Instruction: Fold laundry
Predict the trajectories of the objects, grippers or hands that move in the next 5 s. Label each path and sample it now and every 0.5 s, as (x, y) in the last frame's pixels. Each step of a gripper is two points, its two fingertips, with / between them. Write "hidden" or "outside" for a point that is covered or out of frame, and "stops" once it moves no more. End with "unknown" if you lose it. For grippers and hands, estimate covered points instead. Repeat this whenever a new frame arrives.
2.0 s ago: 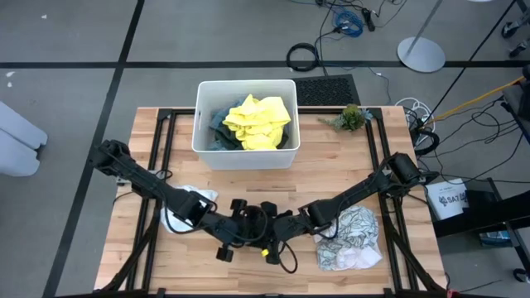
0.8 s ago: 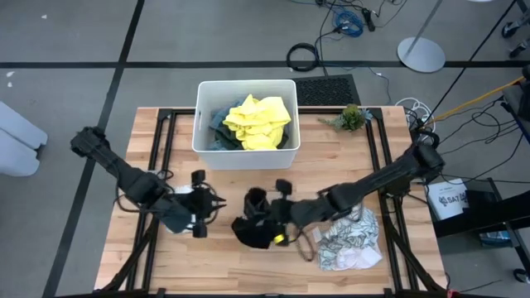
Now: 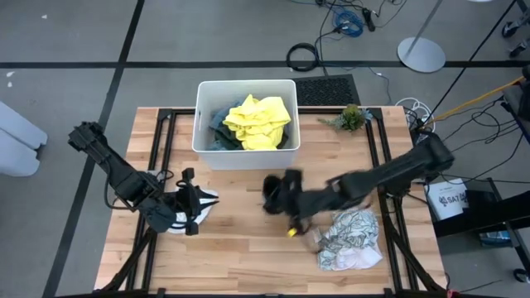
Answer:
black garment: (279, 199) (265, 219) (266, 229) (272, 229) (273, 227) stops
robot's left gripper: (219, 197)/(219, 202) (219, 199)/(219, 203) (222, 209)/(221, 213) (225, 216)/(225, 220) (227, 219)/(226, 223) (227, 219)/(226, 223) (238, 226)/(238, 230) (270, 236)/(269, 240) (275, 232)/(274, 245) (282, 234)/(281, 248) (282, 231)/(281, 244)
robot's right gripper: (271, 203)/(271, 203) (243, 235)/(243, 235) (271, 226)/(271, 226) (273, 226)/(274, 221) (281, 225)/(284, 219) (282, 221)/(287, 211) (284, 221)/(288, 209) (286, 220)/(290, 208) stops

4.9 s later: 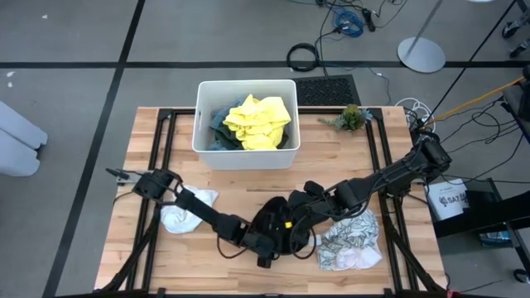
black garment: (275, 224) (275, 223) (267, 217) (244, 200) (233, 162) (228, 143) (223, 126) (221, 124) stops
robot's left gripper: (282, 232)/(281, 245) (282, 234)/(281, 241) (275, 229)/(275, 230) (244, 206)/(244, 207) (227, 135)/(228, 137) (227, 90)/(228, 91) (229, 104)/(230, 106) (224, 102)/(227, 108) (217, 95)/(222, 103) (205, 172)/(204, 180) (222, 230)/(216, 238)
robot's right gripper: (288, 221)/(292, 208) (288, 220)/(292, 208) (289, 221)/(293, 209) (287, 218)/(292, 206) (285, 214)/(289, 201) (283, 206)/(287, 194) (283, 195)/(286, 182) (282, 191)/(286, 179) (282, 192)/(286, 179) (281, 195)/(286, 183) (295, 231)/(299, 220)

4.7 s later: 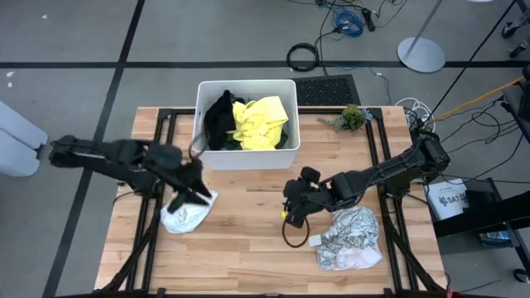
grey patterned garment: (347, 235) (346, 235) (346, 235) (345, 235) (338, 236) (299, 228) (274, 222) (277, 231) (271, 230) (266, 229) (267, 231)
pale pink garment: (356, 248) (356, 248) (356, 248) (356, 248) (351, 247) (314, 241) (291, 242) stops
robot's left gripper: (212, 197)/(209, 205) (228, 240)/(221, 249) (242, 240)/(235, 249) stops
robot's right gripper: (283, 202)/(288, 190) (297, 238)/(302, 226) (323, 236)/(329, 225) (331, 237)/(339, 227) (328, 226)/(329, 225) (288, 201)/(288, 201) (284, 210)/(284, 210) (270, 215)/(273, 210) (282, 232)/(286, 220) (288, 239)/(291, 229) (286, 235)/(286, 234)

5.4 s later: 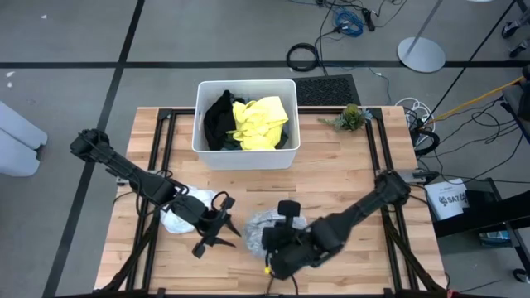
grey patterned garment: (271, 233) (259, 248) (271, 243) (278, 242) (280, 241) (280, 240) (280, 240) (280, 240) (276, 239) (257, 231) (243, 223)
robot's left gripper: (241, 237)/(236, 246) (251, 233)/(246, 243) (249, 231)/(245, 240) (251, 238)/(246, 247) (258, 233)/(254, 242) (260, 233)/(256, 242) (263, 232)/(260, 241) (262, 235)/(261, 238) (259, 234)/(259, 234) (203, 206)/(203, 206) (193, 198)/(193, 198)
robot's right gripper: (269, 231)/(269, 231) (260, 242)/(260, 242) (287, 230)/(287, 230) (290, 226)/(290, 226) (291, 227)/(291, 227) (289, 224)/(289, 224) (289, 224)/(289, 224) (289, 224)/(289, 224) (289, 225)/(290, 224) (287, 219)/(287, 218) (276, 213)/(277, 212)

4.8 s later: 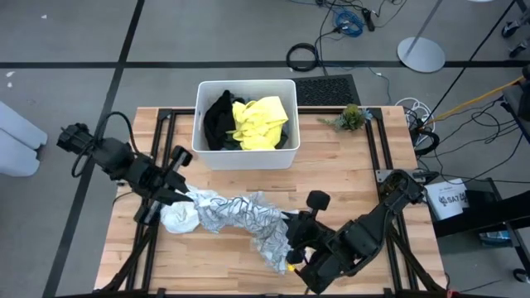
grey patterned garment: (251, 222) (230, 226) (227, 204) (226, 195) (227, 195) (228, 197) (228, 201) (228, 198) (240, 197) (255, 198) (254, 205)
pale pink garment: (291, 239) (291, 239) (291, 239) (291, 239) (291, 239) (291, 239) (291, 239) (291, 239) (291, 237) (292, 234) (292, 227)
robot's left gripper: (193, 199)/(193, 199) (196, 186)/(196, 186) (202, 156)/(202, 156) (204, 152)/(204, 152) (206, 154)/(206, 154) (206, 152)/(206, 152) (208, 154)/(208, 154) (208, 154)/(208, 155) (206, 153)/(206, 154) (206, 153)/(206, 154) (197, 148)/(197, 149)
robot's right gripper: (283, 213)/(283, 212) (271, 218)/(274, 207) (225, 225)/(231, 209) (210, 214)/(218, 203) (209, 206)/(217, 196) (207, 213)/(214, 203) (201, 199)/(207, 191) (203, 198)/(203, 198) (239, 231)/(239, 231) (289, 178)/(289, 178) (276, 189)/(276, 189)

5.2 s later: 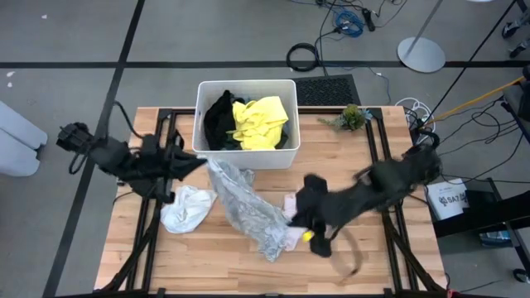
grey patterned garment: (250, 210) (253, 215) (254, 212) (254, 212) (253, 212) (253, 212) (252, 213) (252, 214) (254, 218) (268, 226) (289, 246)
pale pink garment: (291, 223) (293, 223) (294, 222) (294, 222) (294, 222) (292, 224) (291, 225) (291, 224) (292, 221) (296, 219) (302, 220)
robot's left gripper: (207, 159)/(207, 159) (238, 173)/(238, 174) (236, 166)/(236, 166) (237, 163)/(237, 164) (238, 164)/(238, 164) (238, 165)/(238, 165) (238, 166)/(238, 167) (236, 167)/(236, 167) (236, 168)/(236, 168) (240, 182)/(240, 182) (235, 197)/(235, 204)
robot's right gripper: (287, 223)/(287, 223) (297, 213)/(297, 213) (293, 178)/(293, 178) (299, 185)/(303, 180) (272, 197)/(277, 193) (269, 207)/(273, 202) (272, 211)/(276, 207) (265, 213)/(265, 213) (270, 232)/(270, 232) (314, 241)/(314, 241) (346, 275)/(346, 275)

